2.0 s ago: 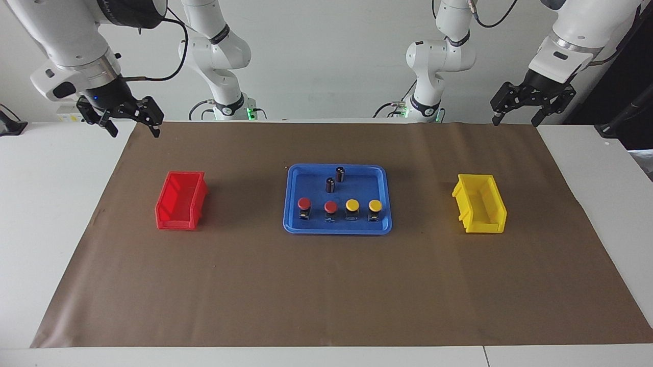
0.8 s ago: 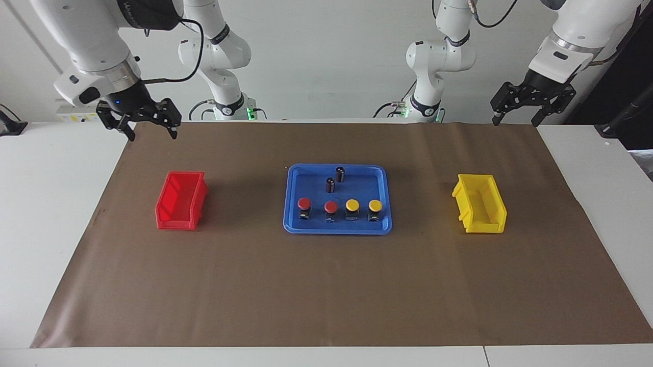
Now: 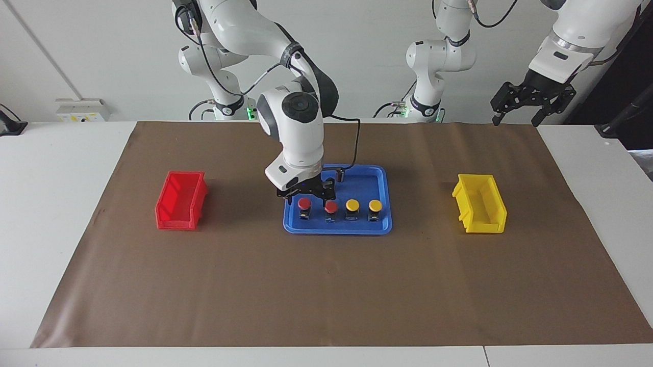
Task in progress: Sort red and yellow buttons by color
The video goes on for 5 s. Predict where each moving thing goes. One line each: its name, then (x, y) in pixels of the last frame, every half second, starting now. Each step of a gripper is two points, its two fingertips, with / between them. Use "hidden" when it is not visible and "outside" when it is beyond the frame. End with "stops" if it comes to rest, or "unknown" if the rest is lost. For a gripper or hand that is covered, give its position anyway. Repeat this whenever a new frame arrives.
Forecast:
red push button: (304, 208) (304, 208) (304, 208) (304, 208) (292, 205) (220, 183) (167, 174) (176, 185) (182, 192) stops
yellow push button: (374, 210) (374, 210) (374, 210) (374, 210) (374, 210) (374, 210) (374, 210) (375, 209) (411, 198) (466, 184) (494, 187)
robot's left gripper: (498, 123)/(534, 123) (495, 112)/(531, 113) (483, 127)/(518, 126) (422, 169)/(454, 166) (410, 177)/(442, 176) (372, 196)/(402, 196) (367, 208)/(395, 208) (369, 211)/(384, 211) (390, 192)/(403, 190) (494, 181)/(508, 181) (492, 186)/(506, 185)
robot's right gripper: (291, 203)/(322, 205) (288, 200)/(314, 202) (288, 203)/(312, 204) (295, 203)/(314, 203) (295, 202)/(308, 203) (200, 170)/(215, 169) (158, 168)/(172, 167) (170, 184)/(183, 182) (172, 188)/(187, 186) (173, 180)/(206, 176) (263, 187)/(295, 188)

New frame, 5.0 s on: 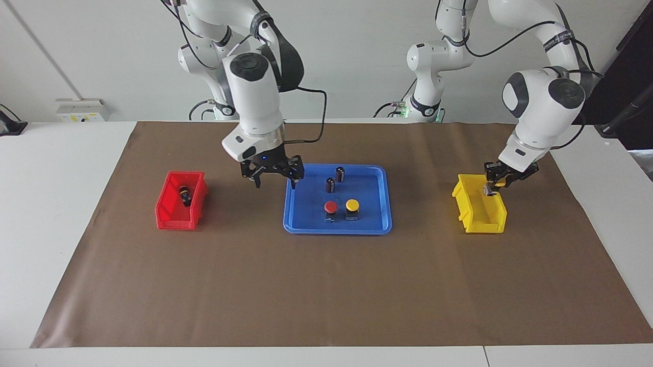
red push button: (331, 211) (331, 211) (331, 211) (331, 211) (311, 207) (247, 192) (177, 182) (169, 190) (172, 200) (176, 211) (178, 215)
yellow push button: (494, 187) (484, 189) (478, 192) stops
yellow push button: (352, 209) (352, 209) (352, 209) (352, 209) (352, 209) (352, 209) (352, 209) (352, 209) (352, 209) (373, 206) (450, 198)
robot's left gripper: (493, 186)/(506, 185) (481, 189)/(494, 189) (471, 193)/(490, 193) (491, 177)/(520, 176) (503, 159)/(539, 158) (420, 188)/(452, 187) (345, 201)/(374, 201) (343, 206)/(370, 205) (344, 208)/(362, 207) (350, 205)/(362, 204) (457, 191)/(471, 190)
robot's right gripper: (260, 186)/(293, 187) (308, 203)/(338, 205) (313, 207)/(339, 208) (320, 208)/(343, 209) (322, 211)/(334, 211) (253, 193)/(268, 195) (162, 179)/(177, 177) (162, 190)/(175, 188) (164, 200)/(177, 198) (158, 201)/(183, 197) (153, 177)/(188, 173)

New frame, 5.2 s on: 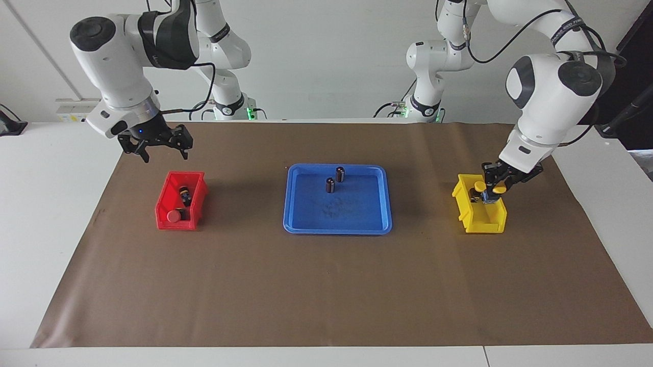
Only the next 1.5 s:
yellow push button: (494, 194) (491, 202) (484, 208) (482, 209)
robot's left gripper: (491, 189)/(505, 188) (490, 199)/(503, 199) (479, 206)/(491, 206) (482, 205)/(500, 205)
robot's right gripper: (148, 160)/(184, 157) (119, 130)/(158, 130) (107, 134)/(144, 135) (111, 132)/(149, 132)

